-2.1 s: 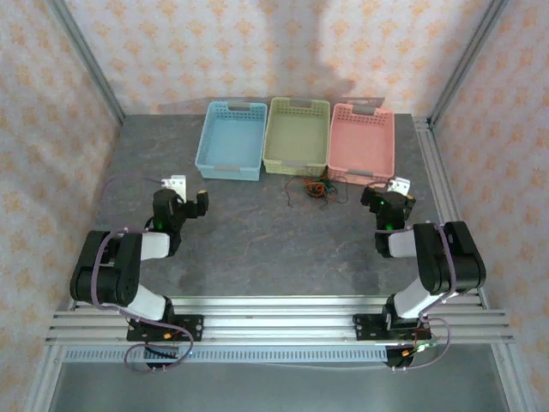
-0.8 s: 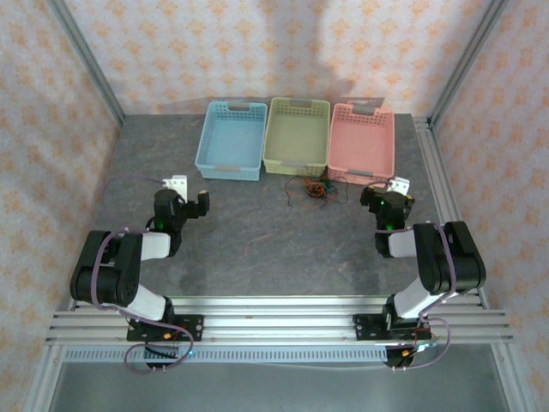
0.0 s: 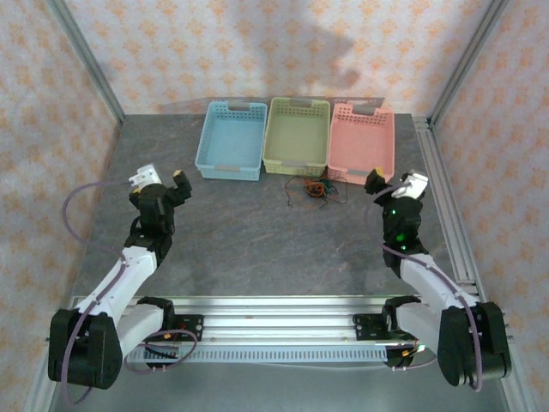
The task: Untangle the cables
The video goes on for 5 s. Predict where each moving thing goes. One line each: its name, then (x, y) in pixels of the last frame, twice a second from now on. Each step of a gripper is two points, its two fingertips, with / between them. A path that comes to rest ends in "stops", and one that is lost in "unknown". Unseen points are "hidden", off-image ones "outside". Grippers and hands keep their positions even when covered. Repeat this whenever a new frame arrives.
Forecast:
tangled orange, green and black cables: (319, 189) (318, 189) (313, 188) (301, 196) (284, 211) (277, 224) (270, 237) stops
thin black cable: (309, 187) (309, 187) (303, 186) (293, 196) (278, 214) (271, 227) (264, 240) stops
robot's left gripper: (145, 186)/(176, 174) (145, 200)/(174, 184) (144, 201)/(172, 185) (144, 201)/(172, 185) (149, 198)/(177, 184) (186, 182)/(214, 177) (240, 209)/(264, 213) (243, 222)/(264, 223) (243, 239)/(252, 239) (245, 234)/(245, 234) (244, 234)/(244, 234)
robot's right gripper: (380, 169)/(408, 180) (323, 183)/(346, 190) (310, 176)/(333, 181) (306, 182)/(313, 183) (269, 208)/(273, 206) (264, 226)/(279, 216) (286, 203)/(300, 198) (288, 201)/(302, 198) (288, 201)/(302, 198) (281, 204)/(293, 200) (261, 225)/(274, 213)

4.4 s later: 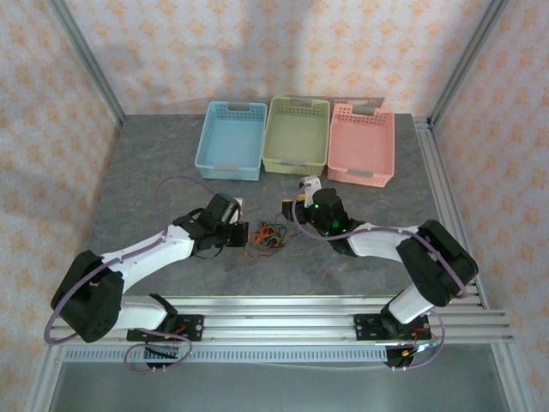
tangled orange, green and black cables: (270, 235) (269, 236) (269, 237) (274, 233) (320, 205) (341, 203) hidden hidden (359, 203) stops
thin black cable: (263, 238) (263, 238) (263, 238) (264, 234) (247, 209) (236, 211) (236, 214) (233, 215) (264, 228) (293, 228) (307, 235)
robot's left gripper: (245, 235)/(245, 235) (244, 234)/(244, 234) (244, 234)/(244, 234) (239, 233)/(239, 233) (191, 216)/(191, 216) (157, 221)/(157, 221) (143, 226)/(143, 226) (141, 227)/(141, 227) (202, 226)/(202, 226) (263, 226)/(264, 226) (283, 224)/(292, 228)
robot's right gripper: (285, 202)/(298, 198) (261, 224)/(274, 213) (258, 227)/(269, 215) (272, 215)/(272, 215) (327, 188)/(328, 188) (364, 187)/(364, 187) (388, 196)/(388, 196) (388, 199)/(388, 199) (380, 198)/(380, 198) stops

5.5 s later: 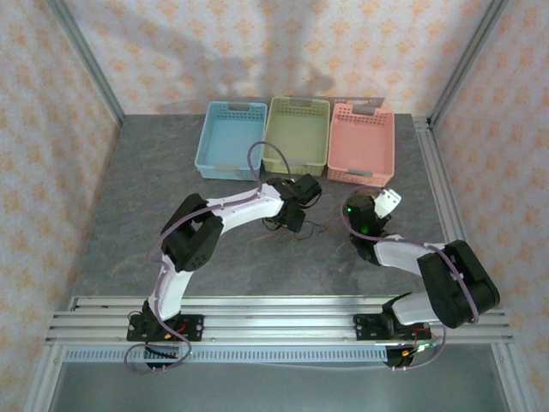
thin black cable: (304, 228) (302, 224) (301, 219) (300, 218) (291, 215) (242, 204) (260, 212) (283, 217) stops
robot's left gripper: (277, 218)/(293, 224) (282, 215)/(297, 221) (281, 212)/(295, 212) (285, 210)/(285, 210) (258, 189)/(258, 189) (142, 188)/(142, 187) (206, 195)/(207, 195) (274, 197)/(276, 198) (265, 205)/(278, 210) (255, 207)/(272, 211) (263, 212)/(269, 213)

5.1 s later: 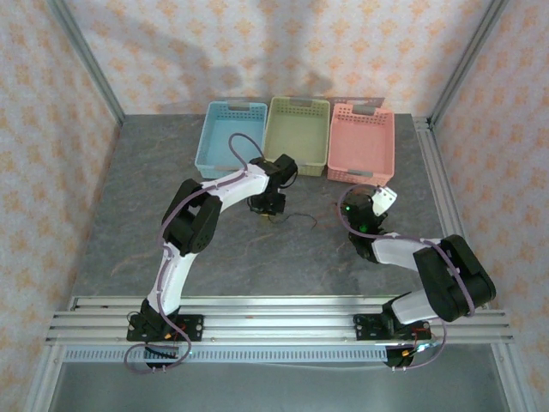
tangled orange, green and black cables: (353, 201) (353, 201) (353, 201) (353, 201) (353, 201) (352, 201) (351, 201) (324, 209) (274, 224) stops
thin black cable: (284, 216) (265, 205) (230, 173) (230, 145) (247, 131) (241, 141) (236, 148) stops
robot's left gripper: (267, 213)/(268, 213) (260, 195)/(261, 195) (201, 147)/(201, 147) (202, 112)/(203, 112) (234, 113)/(235, 113) (222, 137)/(237, 131) (239, 132)/(256, 129) (255, 186)/(271, 187) (226, 203)/(244, 202) (252, 221)/(268, 223) (257, 214)/(275, 215)
robot's right gripper: (370, 198)/(370, 198) (370, 198)/(370, 198) (370, 198)/(370, 198) (370, 198)/(370, 198) (369, 198)/(369, 198) (367, 198)/(368, 198) (366, 197)/(366, 198) (332, 188)/(332, 188) (284, 198)/(284, 198) (288, 198)/(288, 198) (290, 197)/(290, 197)

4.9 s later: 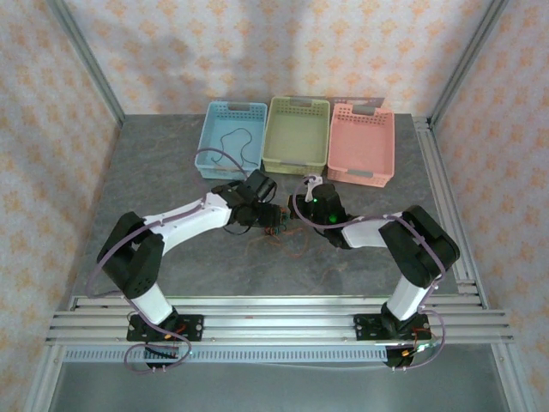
tangled orange, green and black cables: (275, 223) (275, 223) (275, 223) (275, 223) (275, 223) (275, 223) (275, 222) (274, 221) (274, 221) (271, 207) (261, 204)
robot's left gripper: (257, 218)/(275, 218) (263, 214)/(275, 213) (266, 215)/(273, 215) (261, 209)/(271, 210) (256, 207)/(266, 207) (260, 204)/(271, 204) (263, 209)/(272, 208) (265, 204)/(270, 204) (267, 202)/(267, 202) (222, 190)/(222, 190) (171, 203)/(171, 203)
robot's right gripper: (290, 197)/(290, 197) (290, 197)/(291, 197) (291, 198)/(291, 198) (290, 198)/(290, 198) (290, 198)/(290, 198) (290, 198)/(290, 198) (290, 198)/(290, 198) (290, 198)/(290, 198) (290, 198)/(290, 198) (311, 194)/(311, 194) (345, 190)/(345, 190)

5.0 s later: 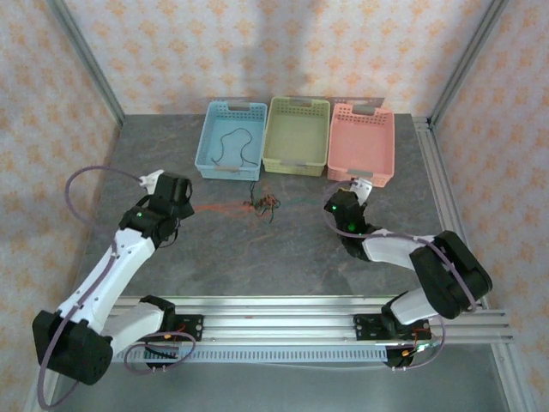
tangled orange, green and black cables: (261, 204) (253, 213) (246, 221) (241, 226) stops
robot's left gripper: (172, 203)/(172, 203) (142, 213)/(142, 213) (152, 219)/(152, 219) (167, 220)/(167, 220) (166, 220)/(166, 220) (166, 220)/(166, 220) (167, 221)/(167, 221) (167, 221)/(167, 221) (167, 221)/(167, 221) (170, 219)/(170, 219) (203, 203)/(203, 203)
robot's right gripper: (344, 190)/(344, 190) (367, 193)/(367, 193) (373, 193)/(376, 195) (338, 187)/(352, 191) (298, 192)/(318, 187) (268, 197)/(281, 196) (263, 196)/(276, 197) stops

